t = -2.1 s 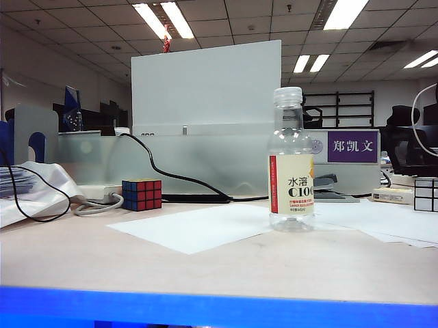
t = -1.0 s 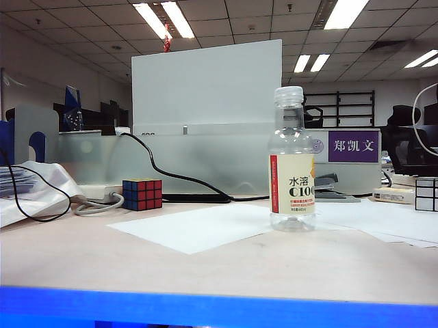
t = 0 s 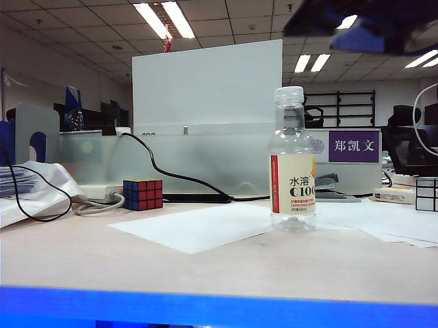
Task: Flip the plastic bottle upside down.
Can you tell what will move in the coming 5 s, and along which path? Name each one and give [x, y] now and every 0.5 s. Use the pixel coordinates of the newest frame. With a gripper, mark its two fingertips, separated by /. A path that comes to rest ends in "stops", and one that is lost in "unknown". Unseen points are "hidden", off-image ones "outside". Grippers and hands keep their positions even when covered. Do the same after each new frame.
clear plastic bottle: [292, 160] [292, 160] [292, 160] [285, 155] [265, 139] [237, 66] hidden hidden hidden hidden hidden
robot's right gripper: [282, 31]/[328, 46] [267, 81]/[310, 88] [262, 109]/[305, 113] [276, 116]/[292, 117] [266, 88]/[280, 97] outside/[263, 22] outside outside stops

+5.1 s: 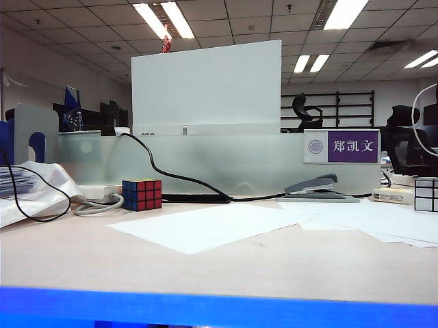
clear plastic bottle: hidden hidden hidden hidden hidden [66, 15] [131, 135] [137, 158] [140, 158] [143, 158] [139, 159]
robot's left gripper: outside outside outside outside outside [118, 7]/outside [163, 125]/[171, 121] [168, 142]/[176, 143] [164, 145]/[181, 144] [150, 114]/[170, 105] [140, 73]/[153, 51]

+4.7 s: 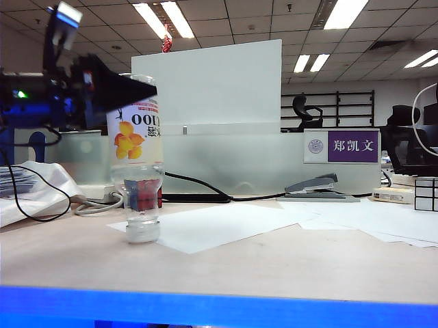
robot's left gripper: [138, 98]/[156, 83] [136, 47]/[148, 21] outside outside outside outside outside outside outside outside outside

